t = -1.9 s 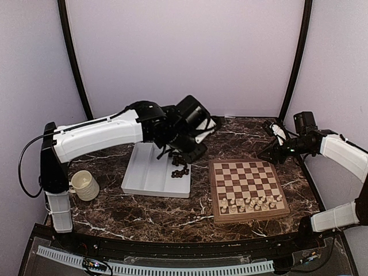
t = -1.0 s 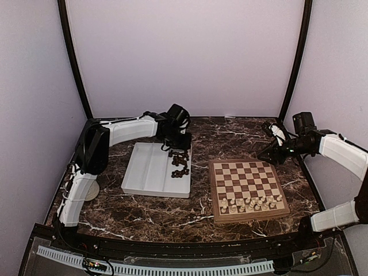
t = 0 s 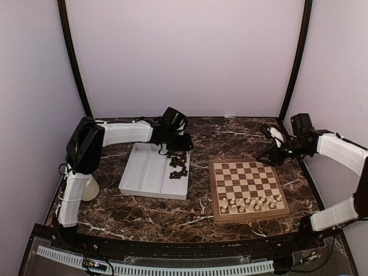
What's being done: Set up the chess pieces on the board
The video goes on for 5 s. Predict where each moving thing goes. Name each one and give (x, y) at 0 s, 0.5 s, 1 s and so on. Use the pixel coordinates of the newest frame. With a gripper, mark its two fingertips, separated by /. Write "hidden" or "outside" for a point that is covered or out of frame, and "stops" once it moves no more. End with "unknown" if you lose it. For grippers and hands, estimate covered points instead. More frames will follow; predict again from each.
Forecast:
robot's left gripper: (187, 148)/(193, 148) (185, 141)/(189, 141) (184, 152)/(188, 152) (186, 154)/(192, 153) (180, 154)/(186, 153) (178, 149)/(184, 149) (182, 148)/(186, 148) (178, 152)/(183, 151) (176, 150)/(180, 150) (178, 152)/(181, 152) (176, 139)/(179, 139)
robot's right gripper: (257, 159)/(262, 153) (257, 159)/(262, 153) (257, 159)/(262, 153) (257, 159)/(262, 153) (257, 159)/(262, 153) (257, 159)/(262, 153) (257, 160)/(262, 154) (257, 160)/(262, 154) (257, 160)/(261, 154) (256, 161)/(261, 155) (249, 164)/(250, 155)

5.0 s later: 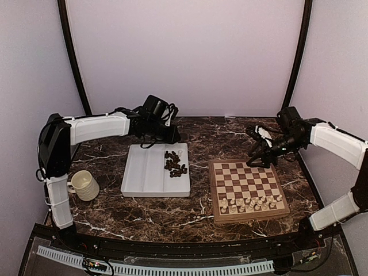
white chess piece: (180, 153) (180, 153) hidden hidden hidden hidden (179, 137) (181, 126) (184, 122) (187, 122) (190, 120)
robot's left gripper: (176, 139)/(180, 139) (176, 151)/(182, 151) (178, 151)/(185, 151) (180, 150)/(185, 150) (180, 151)/(184, 152) (178, 152)/(182, 152) (180, 138)/(183, 138) (178, 115)/(180, 113) (183, 120)/(184, 117) (187, 120)/(187, 117) (187, 120)/(187, 117)
robot's right gripper: (248, 164)/(250, 155) (246, 165)/(248, 156) (245, 167)/(247, 159) (245, 168)/(247, 160) (245, 168)/(247, 160) (244, 169)/(246, 161) (242, 147)/(250, 133) (211, 130)/(217, 120) (187, 135)/(195, 124) (187, 128)/(195, 118) (187, 126)/(191, 121)

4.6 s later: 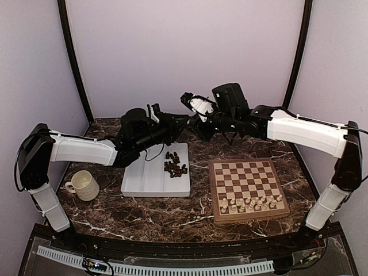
robot's left gripper: (187, 121)/(188, 117) (186, 119)/(187, 116) (182, 130)/(188, 115) (160, 114)/(178, 106) (149, 119)/(170, 116) (148, 125)/(169, 122) (148, 126)/(169, 123) (150, 127)/(170, 123) (151, 127)/(170, 123) stops
robot's right gripper: (186, 128)/(194, 118) (188, 125)/(190, 122) (196, 124)/(198, 121) (241, 152)/(241, 149) (285, 190)/(283, 187) (293, 196)/(291, 193) (292, 204)/(291, 202) (289, 205)/(288, 203) stops

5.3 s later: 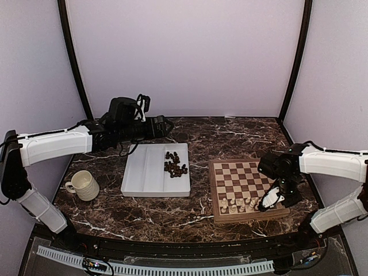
robot's left gripper: (154, 130)/(173, 125) (156, 132)/(175, 128) (156, 133)/(175, 129) (157, 134)/(176, 130) (157, 134)/(176, 130) (168, 123)/(187, 129) (186, 119)/(200, 124) (188, 126)/(200, 131) (188, 129)/(200, 134) stops
robot's right gripper: (288, 203)/(287, 201) (286, 201)/(285, 198) (286, 201)/(285, 198) (287, 202)/(287, 200) (287, 200)/(285, 195) (284, 191)/(282, 186) (284, 208)/(282, 202) (282, 206)/(280, 199) (282, 207)/(280, 200) (282, 206)/(280, 199) (282, 198)/(279, 191)

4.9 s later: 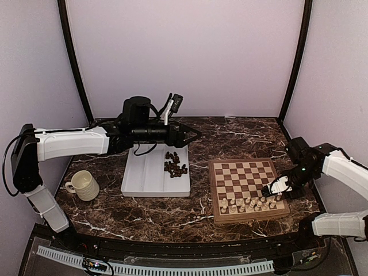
white chess pawn: (278, 198) (277, 198) hidden hidden hidden hidden (274, 193) hidden hidden (274, 192) (273, 189)
robot's left gripper: (190, 130)/(201, 135) (191, 133)/(202, 138) (193, 133)/(203, 138) (193, 134)/(204, 139) (194, 135)/(204, 139) (194, 135)/(204, 140) (195, 136)/(204, 141) stops
robot's right gripper: (282, 199)/(280, 191) (281, 201)/(277, 193) (278, 202)/(275, 194) (278, 200)/(276, 195) (278, 201)/(275, 195) (277, 200)/(275, 197) (279, 199)/(278, 194) (277, 200)/(275, 194) (277, 202)/(276, 198) (278, 196)/(277, 194) (277, 194)/(276, 191)

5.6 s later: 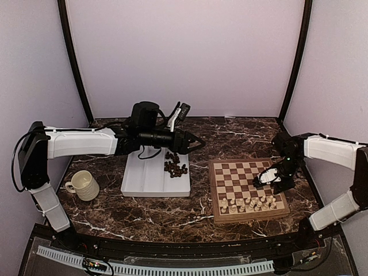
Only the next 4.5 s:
robot's left gripper: (195, 140)/(205, 144) (195, 142)/(205, 146) (196, 143)/(205, 147) (196, 145)/(206, 149) (197, 145)/(206, 149) stops
robot's right gripper: (275, 193)/(273, 186) (279, 199)/(276, 192) (277, 204)/(274, 198) (278, 202)/(277, 199) (280, 197)/(278, 192) (280, 204)/(276, 197) (277, 206)/(274, 199) (278, 203)/(276, 200) (279, 196)/(278, 193) (281, 200)/(278, 194)

